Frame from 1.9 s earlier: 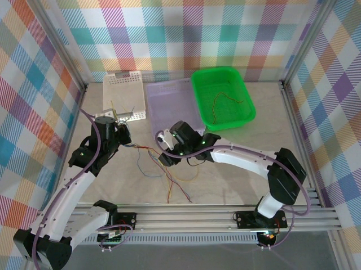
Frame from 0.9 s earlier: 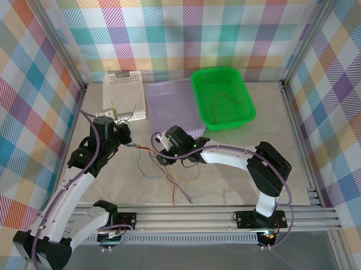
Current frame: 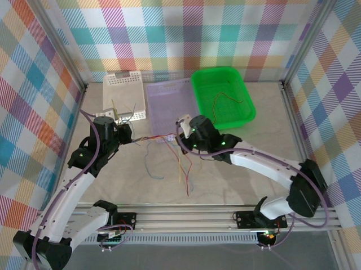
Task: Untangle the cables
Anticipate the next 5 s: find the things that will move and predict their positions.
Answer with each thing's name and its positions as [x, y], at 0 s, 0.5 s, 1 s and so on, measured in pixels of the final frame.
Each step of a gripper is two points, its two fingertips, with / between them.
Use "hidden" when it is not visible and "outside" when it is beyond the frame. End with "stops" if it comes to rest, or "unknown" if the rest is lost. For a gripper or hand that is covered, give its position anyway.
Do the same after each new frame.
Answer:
red cable: [174, 147] [199, 125] [226, 107] [237, 86] [230, 76] [227, 89] [225, 95] stops
blue cable: [144, 147] [151, 143] [149, 144] [150, 145] [150, 145] [150, 145] [151, 145] [151, 145] stops
blue cable: [159, 146] [157, 151] [156, 153] [155, 155] [155, 155] [155, 155] [156, 156] [156, 156] stops
yellow cable: [155, 143] [150, 144] [148, 144] [148, 146] [148, 146] [148, 146] [148, 147] [149, 147] stops
robot's right gripper: [177, 137]/[178, 137] [211, 120]/[212, 120] [239, 108]/[240, 108] [249, 79]/[249, 79] [245, 69]/[245, 69] [238, 78]/[239, 78] [236, 92]/[236, 92] [231, 101]/[231, 101] [230, 102]/[233, 102] [228, 100]/[235, 100] [231, 87]/[242, 88]

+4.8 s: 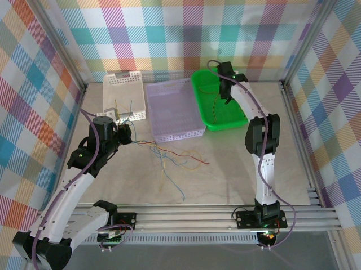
red cable: [170, 151] [179, 152] [187, 153] [192, 155] [193, 155] [195, 154] [195, 155] [196, 155] [196, 154] [196, 154] [202, 138]
blue cable: [151, 145] [158, 146] [164, 147] [168, 148] [170, 148] stops
blue cable: [156, 156] [162, 158] [169, 160] [172, 162] [175, 161] [177, 162] [179, 164] [182, 165] [183, 162] [185, 160] [184, 159]
yellow cable: [167, 154] [173, 155] [180, 155] [184, 155] [185, 154] stops
yellow cable: [149, 147] [156, 149] [163, 150] [166, 152] [169, 152] [171, 152] [172, 153] [173, 154] stops
robot's left gripper: [126, 127]/[127, 127] [127, 128]/[128, 127] [142, 127]/[143, 126] [150, 130]/[151, 130] [152, 135]/[153, 135] [151, 137]/[152, 137] [152, 139]/[153, 138] [154, 140]/[155, 140] [155, 141]/[156, 140] stops
robot's right gripper: [229, 94]/[238, 94] [216, 91]/[228, 91] [172, 146]/[179, 140] [163, 154]/[169, 146] [159, 158]/[163, 150] [157, 154]/[161, 147] [166, 152]/[171, 144] [164, 157]/[170, 147] [165, 154]/[170, 146] [169, 144]/[169, 144] [179, 141]/[180, 141]

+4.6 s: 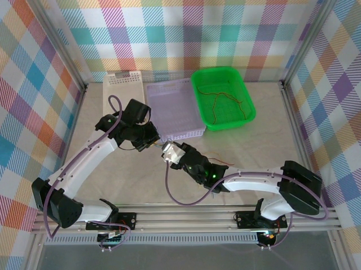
red cable: [196, 154] [204, 134] [212, 114] [220, 94] [226, 72] [222, 82] [222, 107] [225, 107] [224, 104] stops
blue cable: [173, 148] [170, 148] [167, 147] [165, 146] [158, 148] [153, 150] [152, 151] [153, 151] [154, 150] [155, 149] [160, 147]
blue cable: [185, 160] [183, 158] [181, 157] [179, 156] [173, 158] [168, 159] [167, 160] [167, 160] [168, 159] [169, 159] [174, 158]
yellow cable: [188, 154] [188, 153] [188, 153] [187, 153] [181, 155] [177, 156] [176, 157] [176, 157] [176, 157] [177, 156] [180, 155]
yellow cable: [175, 152] [173, 151] [170, 150] [168, 148] [160, 151] [154, 153] [153, 155] [153, 155] [154, 154] [156, 153] [162, 151]
robot's left gripper: [156, 141]/[157, 140] [153, 142]/[158, 139] [152, 140]/[153, 139] [148, 137]/[149, 136] [142, 138]/[143, 137] [134, 141]/[135, 141] [133, 144]/[133, 144] [133, 144]/[134, 144] [134, 144]/[135, 144] [135, 144]/[135, 143] [143, 137]/[144, 137]
robot's right gripper: [170, 143]/[170, 143] [182, 141]/[182, 141] [206, 121]/[207, 121] [226, 71]/[227, 71] [233, 43]/[233, 43] [224, 63]/[224, 63] [220, 94]/[221, 94] [221, 101]/[221, 101] [212, 102]/[212, 102] [213, 98]/[219, 100] [184, 114]/[192, 108]

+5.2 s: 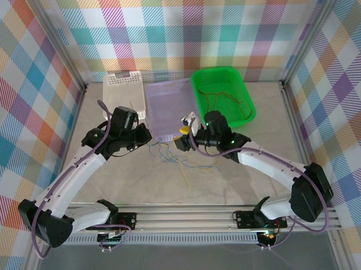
blue cable: [162, 146] [170, 148] [175, 145] [179, 141] [177, 146] [175, 152] [173, 156] [170, 156] [171, 160] [157, 159] [154, 155]
blue cable: [177, 157] [185, 157] [185, 155] [185, 153] [184, 157] [183, 161] [183, 165] [183, 166] [190, 169] [187, 173] [183, 173]
yellow cable: [183, 155] [190, 155] [192, 153] [195, 151] [192, 153] [190, 156] [187, 157] [185, 159] [188, 163] [186, 171] [185, 171]
yellow cable: [166, 151] [174, 151] [180, 151] [187, 152] [185, 155] [184, 158] [183, 160] [182, 162] [181, 162] [175, 171] [176, 171]
robot's left gripper: [149, 137]/[150, 137] [159, 139]/[160, 138] [149, 138]/[164, 130] [148, 152]/[162, 146] [156, 157]/[166, 152] [157, 149]/[166, 144] [156, 143]/[162, 140] [158, 140]/[158, 140] [152, 142]/[152, 142] [150, 139]/[150, 139] [149, 128]/[149, 128]
robot's right gripper: [173, 139]/[180, 131] [164, 146]/[167, 139] [172, 141]/[172, 140] [180, 133]/[180, 133] [178, 138]/[178, 138] [177, 145]/[177, 144] [177, 148]/[177, 148] [176, 151]/[176, 151] [186, 146]/[188, 146] [186, 150]/[191, 149] [176, 164]/[181, 160]

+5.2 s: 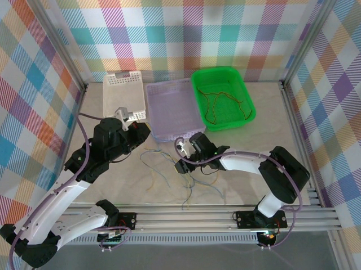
blue cable: [153, 154] [144, 134] [133, 123] [99, 107] [52, 102] [55, 91] [91, 75] [128, 59] [152, 49] [163, 78] [165, 97]
blue cable: [182, 173] [178, 169] [176, 168] [177, 165] [176, 164] [178, 162] [182, 160] [186, 158] stops
yellow cable: [184, 171] [183, 161] [185, 159] [191, 155] [191, 157] [193, 157] [194, 157] stops
yellow cable: [176, 172] [168, 154] [168, 151] [173, 147] [172, 148] [170, 150] [167, 152] [163, 154] stops
robot's left gripper: [149, 127]/[149, 127] [130, 115]/[130, 115] [100, 100]/[100, 100] [54, 82]/[54, 82] [7, 76]/[7, 76] [53, 53]/[53, 53] [80, 35]/[80, 35] [126, 22]/[126, 22] [130, 18]/[130, 18] [150, 34]/[150, 34] [154, 56]/[154, 56]
robot's right gripper: [175, 167]/[180, 164] [182, 165]/[182, 165] [190, 160]/[190, 160] [197, 155]/[197, 155] [198, 155]/[199, 155] [208, 154]/[208, 154] [212, 150]/[212, 150] [210, 149]/[210, 149] [208, 151]/[208, 151] stops

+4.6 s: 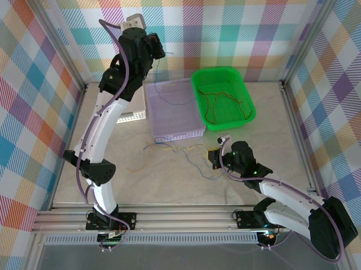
blue cable: [165, 84] [165, 100] [168, 111] [174, 116] stops
blue cable: [187, 158] [187, 158] [187, 158] [187, 158] [187, 158] [187, 159] [187, 160] [188, 161] [188, 162] [188, 163] [188, 165]
yellow cable: [196, 156] [196, 156] [196, 156] [196, 156] [196, 157] [195, 158] [194, 159] [194, 161] [194, 162] [194, 163] [194, 169]
yellow cable: [162, 154] [162, 154] [162, 154] [162, 154] [162, 154] [162, 154] [162, 156] [163, 156] [165, 157] [166, 157] [170, 164]
robot's left gripper: [151, 36]/[151, 36] [154, 60]/[154, 60] [165, 81]/[165, 81] [166, 98]/[177, 97] [163, 113]/[176, 110] [178, 155]/[188, 155] [168, 154]/[179, 156] [172, 155]/[182, 157] [175, 157]/[181, 158] [177, 158]/[177, 158] [175, 150]/[175, 150]
robot's right gripper: [208, 151]/[208, 151] [206, 151]/[207, 151] [206, 151]/[206, 151] [206, 151]/[206, 151] [205, 152]/[205, 152] [199, 154]/[199, 154] [196, 156]/[196, 155] [193, 159]/[193, 159] [192, 160]/[193, 160] [192, 160]/[192, 160] [194, 155]/[195, 155]

